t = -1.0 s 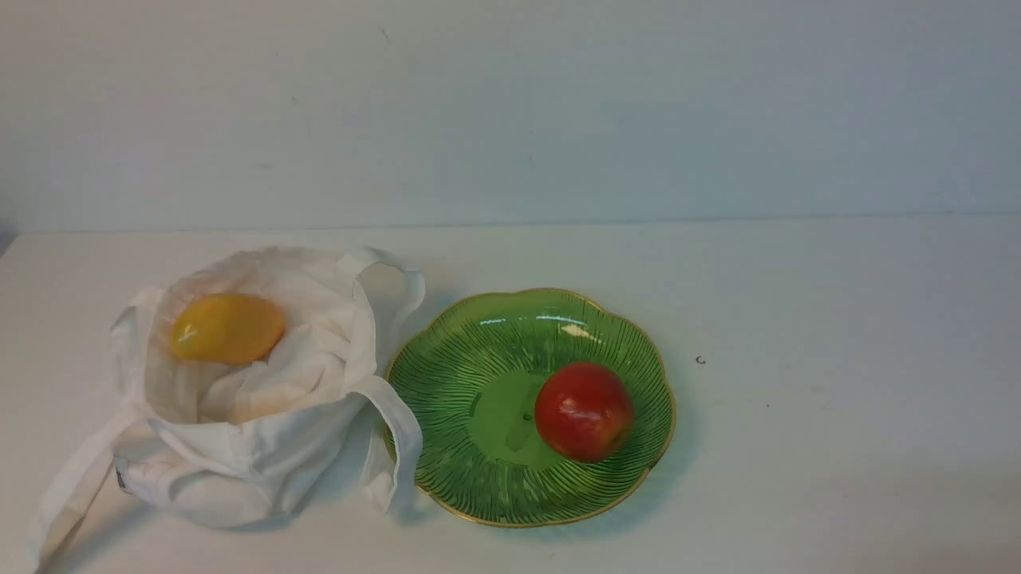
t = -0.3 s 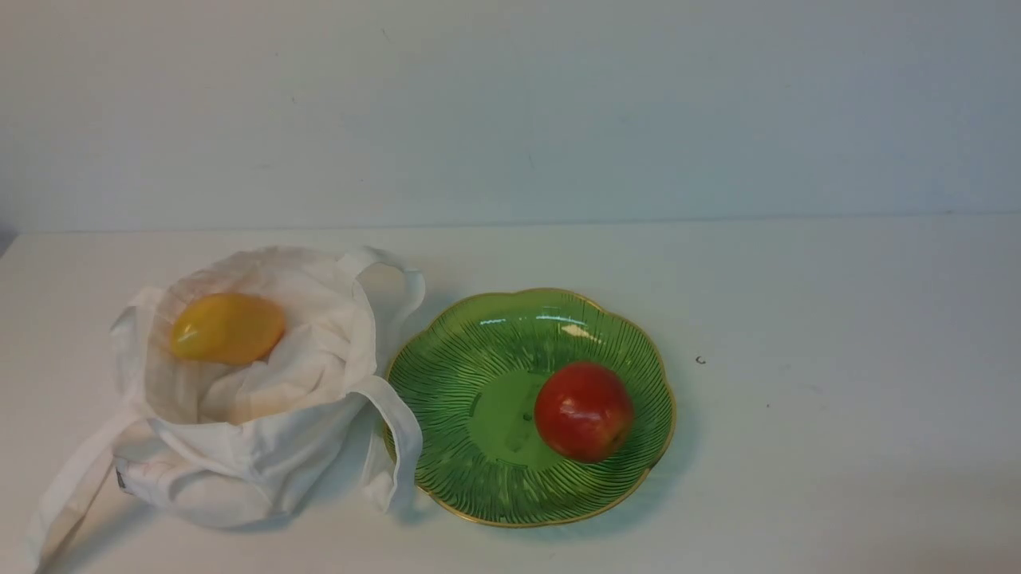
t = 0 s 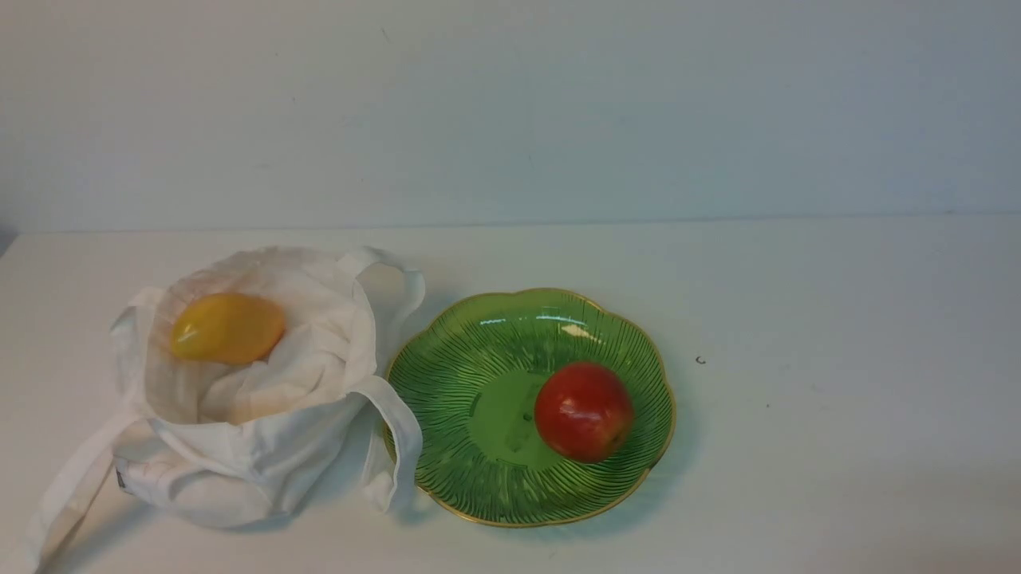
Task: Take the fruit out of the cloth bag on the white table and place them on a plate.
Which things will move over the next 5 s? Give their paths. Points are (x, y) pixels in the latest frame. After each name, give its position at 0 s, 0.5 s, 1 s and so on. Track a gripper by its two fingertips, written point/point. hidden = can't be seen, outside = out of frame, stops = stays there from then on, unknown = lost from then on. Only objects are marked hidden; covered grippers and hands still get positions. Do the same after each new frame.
yellow mango: (228, 328) (228, 328) (228, 328) (228, 328) (228, 328) (228, 328) (228, 328) (214, 322) (199, 316) (277, 339) (416, 381)
robot's left gripper: outside outside outside (127, 562)/(127, 562) (156, 520)/(156, 520) (105, 351)/(153, 346) (166, 301)/(246, 312) (187, 313)/(254, 331) (196, 327)/(250, 341) (96, 318)/(167, 328) (354, 372)/(417, 378)

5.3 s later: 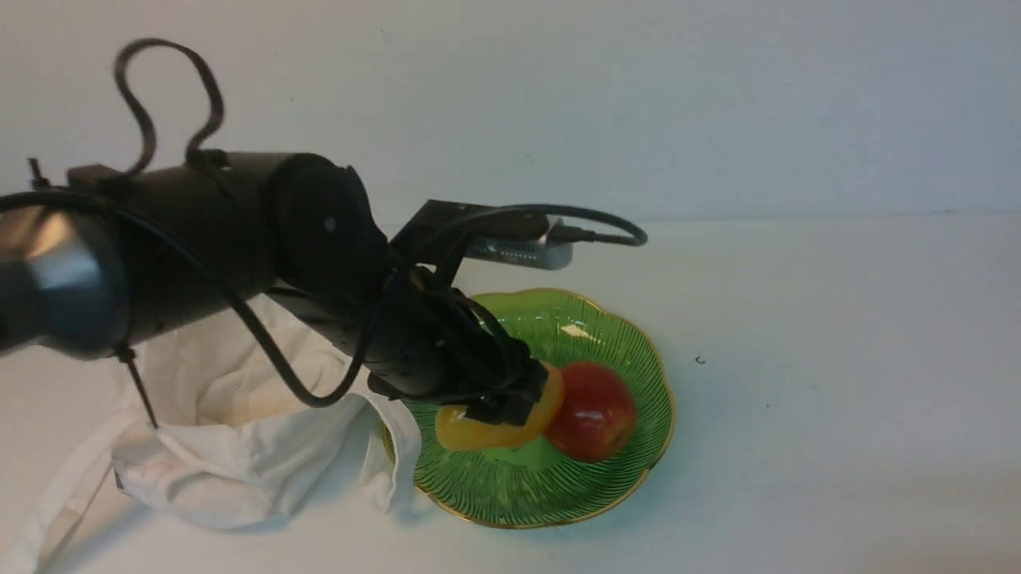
yellow mango: (499, 407) (480, 399) (460, 392) (447, 387) (446, 392) (447, 395) (455, 395) (461, 395) (482, 392) stops
red apple: (587, 411) (597, 403) (606, 394) (597, 399) (600, 401) (602, 402) (604, 393) stops
robot's left gripper: (466, 399)/(524, 415) (494, 359)/(549, 369) (488, 349)/(567, 364) (404, 206)/(409, 208) (167, 273)/(167, 273) (154, 447)/(154, 447) (166, 480)/(166, 480) (61, 542)/(61, 542) outside outside outside

